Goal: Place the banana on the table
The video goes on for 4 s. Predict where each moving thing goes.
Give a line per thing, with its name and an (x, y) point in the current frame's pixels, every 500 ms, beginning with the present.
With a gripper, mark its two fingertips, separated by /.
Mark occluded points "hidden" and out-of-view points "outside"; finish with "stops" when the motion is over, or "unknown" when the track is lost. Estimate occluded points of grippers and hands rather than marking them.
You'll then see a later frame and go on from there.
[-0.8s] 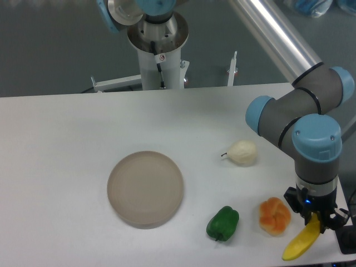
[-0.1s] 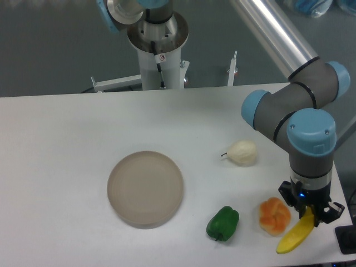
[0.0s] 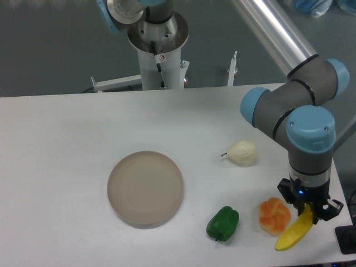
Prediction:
yellow banana: (296, 229) (291, 189) (273, 176) (269, 177) (266, 179) stops
gripper: (316, 220)/(304, 214) (309, 184)/(298, 179) (289, 172)/(281, 165) (282, 174)/(273, 169) (277, 176)/(270, 170) (277, 176)/(268, 170) (283, 180)/(267, 167) (292, 189)/(266, 171) (283, 210)/(256, 189)

